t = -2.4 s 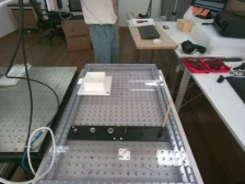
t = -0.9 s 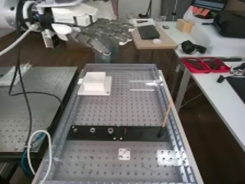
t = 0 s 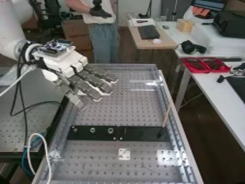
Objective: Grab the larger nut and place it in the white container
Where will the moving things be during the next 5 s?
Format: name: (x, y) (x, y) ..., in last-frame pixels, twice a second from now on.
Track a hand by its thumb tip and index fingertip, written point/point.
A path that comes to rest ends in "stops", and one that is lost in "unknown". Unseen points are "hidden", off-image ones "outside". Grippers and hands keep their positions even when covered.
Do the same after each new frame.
five-fingered robot hand: (83, 91)/(116, 81) (82, 108)/(106, 108) (80, 120)/(98, 121) (81, 127)/(94, 128) (83, 129)/(94, 130) (84, 130)/(94, 132) (86, 131)/(94, 133) (87, 131)/(95, 132) stops
human hand, black glove on the left: (105, 13)/(111, 16) (104, 22)/(110, 24) (105, 26)/(109, 29) (106, 27)/(110, 31) (106, 28)/(110, 32) (106, 29)/(110, 34) (106, 31)/(111, 35) stops

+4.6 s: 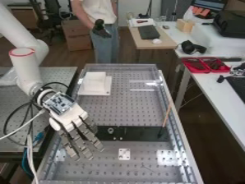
five-fingered robot hand: (88, 131)/(95, 132) (88, 131)/(95, 132) (88, 131)/(94, 133) (89, 131)/(95, 132) (89, 131)/(95, 132) (89, 131)/(95, 132) (90, 127)/(96, 128) (92, 118)/(98, 118) (94, 109)/(100, 108) (96, 98)/(102, 96) (97, 83)/(103, 82)
human hand, black glove on the left: (107, 32)/(111, 36) (107, 33)/(111, 37) (106, 33)/(111, 37) (107, 33)/(111, 37) (107, 33)/(111, 38) (107, 33)/(111, 38) (107, 32)/(112, 36) (108, 29)/(112, 32) (108, 26)/(113, 27) (108, 22)/(114, 24) (107, 19)/(113, 20)

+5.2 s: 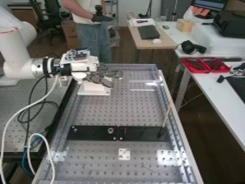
five-fingered robot hand: (98, 78)/(103, 77) (96, 75)/(101, 74) (95, 77)/(101, 76) (95, 74)/(105, 70) (95, 72)/(109, 65) (99, 62)/(118, 56) (105, 52)/(130, 45) (106, 54)/(134, 45) (107, 54)/(137, 45) (106, 53)/(136, 43) (106, 53)/(136, 42)
human hand, black glove on the left: (107, 18)/(113, 19) (105, 20)/(111, 20) (105, 21)/(111, 22) (107, 17)/(113, 18) (109, 13)/(116, 15) (111, 3)/(118, 4) (113, 0)/(119, 1) stops
human hand, bare on the right: outside outside outside outside (130, 31)/(135, 33) (140, 33)/(147, 33) (140, 33)/(148, 33) (129, 35)/(134, 36) (120, 36)/(124, 39) outside outside

